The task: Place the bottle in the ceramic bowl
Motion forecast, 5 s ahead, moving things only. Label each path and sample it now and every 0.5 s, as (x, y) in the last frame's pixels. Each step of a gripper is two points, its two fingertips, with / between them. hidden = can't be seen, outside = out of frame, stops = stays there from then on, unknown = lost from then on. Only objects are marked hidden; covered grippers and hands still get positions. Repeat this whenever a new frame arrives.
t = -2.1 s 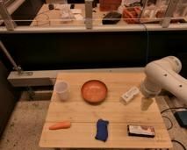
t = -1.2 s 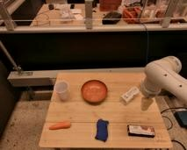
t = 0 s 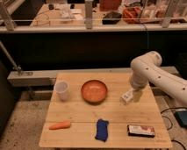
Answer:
robot's right gripper: (136, 100)/(130, 81) (135, 99)/(128, 81) (134, 99)/(127, 82) (133, 99)/(125, 83) (132, 100)/(123, 84) (132, 101)/(122, 85) (131, 102)/(121, 87) (130, 102)/(120, 88) (130, 103)/(120, 88) (131, 104)/(121, 89) (131, 104)/(121, 89)

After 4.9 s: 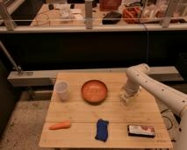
white-labelled plastic bottle: (130, 95) (130, 96) (133, 97) (128, 94) (130, 97) (132, 101) stops
robot's right gripper: (131, 104)/(121, 89) (131, 103)/(123, 92) (128, 99)/(126, 95) (123, 91)/(123, 91) (117, 90)/(116, 89) (116, 90)/(115, 88) (119, 92)/(114, 85) (120, 91)/(116, 86) (120, 91)/(117, 87) stops

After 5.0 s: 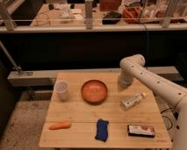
white-labelled plastic bottle: (132, 101) (132, 101) (132, 101) (132, 101) (132, 101) (132, 101) (132, 101) (132, 101) (132, 101) (131, 99) (130, 97)
robot's right gripper: (121, 92)/(118, 87) (121, 92)/(119, 88) (122, 92)/(120, 88) (124, 93)/(121, 88) (126, 95)/(122, 87) (130, 96)/(125, 86) (133, 98)/(127, 86) (136, 102)/(128, 86) (136, 102)/(130, 87) (134, 101)/(130, 91) (131, 94)/(130, 93)

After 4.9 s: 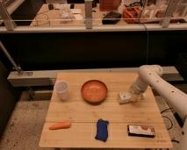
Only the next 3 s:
white-labelled plastic bottle: (131, 97) (128, 97) (124, 94) (117, 90) (110, 88) (106, 87) (103, 86)
robot's right gripper: (131, 96)/(131, 93) (129, 93)/(129, 93) (125, 91)/(125, 90) (117, 88)/(116, 87) (110, 85)/(109, 85) (105, 84)/(104, 84) (103, 84)/(102, 83)

